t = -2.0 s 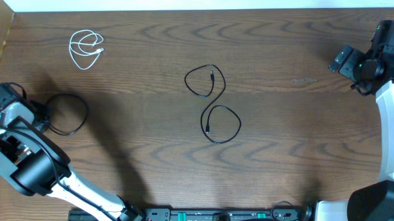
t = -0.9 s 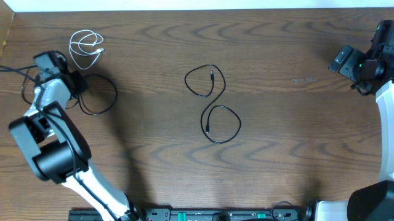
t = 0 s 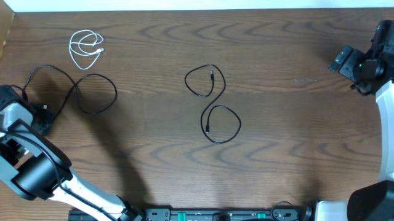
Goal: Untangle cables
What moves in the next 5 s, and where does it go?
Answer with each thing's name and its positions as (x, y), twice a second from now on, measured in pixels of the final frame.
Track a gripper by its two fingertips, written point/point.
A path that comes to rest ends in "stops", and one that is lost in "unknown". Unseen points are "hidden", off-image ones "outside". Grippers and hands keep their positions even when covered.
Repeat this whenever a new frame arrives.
robot's left gripper: (36, 128)/(44, 114) (37, 122)/(44, 109) (34, 102)/(35, 101) (29, 104)/(34, 92) (19, 97)/(28, 77) (62, 95)/(77, 79) (64, 93)/(75, 83) (64, 90)/(79, 79) (71, 85)/(85, 80) (72, 86)/(83, 83) (67, 87)/(70, 86)

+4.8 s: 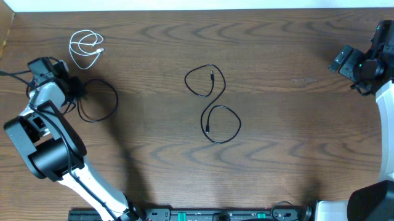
long black USB cable: (72, 93) (66, 98) stops
robot's left gripper: (73, 84)/(76, 83) (54, 93)/(69, 85) (24, 110)/(35, 90) (27, 139)/(32, 120) (27, 125)/(27, 122) (22, 110)/(23, 104) (8, 96)/(14, 71) (90, 56)/(92, 37) (174, 70)/(199, 72) (197, 78)/(217, 96) (212, 87)/(226, 107)

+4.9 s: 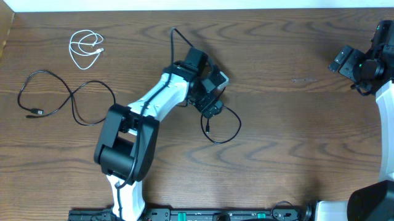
short black cable: (213, 104) (213, 104) (213, 104) (213, 104) (212, 106) (212, 108) (212, 110) (168, 90) (101, 59) (41, 50) (21, 106)
robot's left gripper: (210, 88)/(224, 108) (212, 87)/(226, 107) (209, 89)/(222, 108) (210, 91)/(219, 106) (208, 96)/(217, 110) (211, 97)/(220, 112) (216, 104)/(217, 104) (196, 67)/(197, 67) (109, 29)/(110, 29) (13, 31)/(14, 30) outside

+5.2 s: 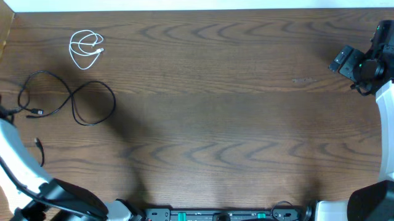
short black cable: (17, 125) (12, 148) (13, 153) (14, 156) stops
robot's left gripper: outside outside outside outside outside (2, 157)/(2, 150) outside (43, 96)/(44, 76) (118, 76)/(131, 63) (111, 66)/(137, 61) (91, 88)/(130, 82)
robot's right gripper: (339, 62)/(369, 80) (339, 62)/(369, 80) (339, 62)/(369, 80) (339, 62)/(369, 80) (339, 62)/(369, 80) (339, 62)/(369, 80) (339, 62)/(369, 80) (339, 62)/(369, 80) (340, 56)/(370, 74) (333, 57)/(362, 75) (318, 68)/(350, 80)

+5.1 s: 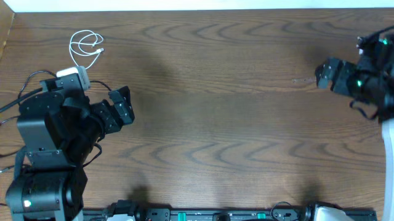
robot's right gripper: (318, 71)/(352, 81) (306, 107)/(342, 110) (304, 116)/(341, 118) (299, 118)/(336, 113) (299, 123)/(336, 118) (295, 124)/(331, 119) (291, 125)/(326, 120) (291, 126)/(325, 121) (293, 125)/(327, 121) stops

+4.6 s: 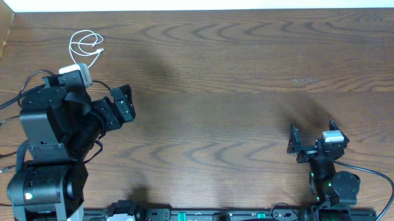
robot's left gripper: (93, 86)/(132, 80) (93, 86)/(132, 80) (102, 98)/(140, 93) (111, 115)/(147, 112) (111, 122)/(147, 121) (115, 117)/(149, 119) (110, 119)/(143, 118) (107, 117)/(141, 116) (111, 122)/(144, 120) stops

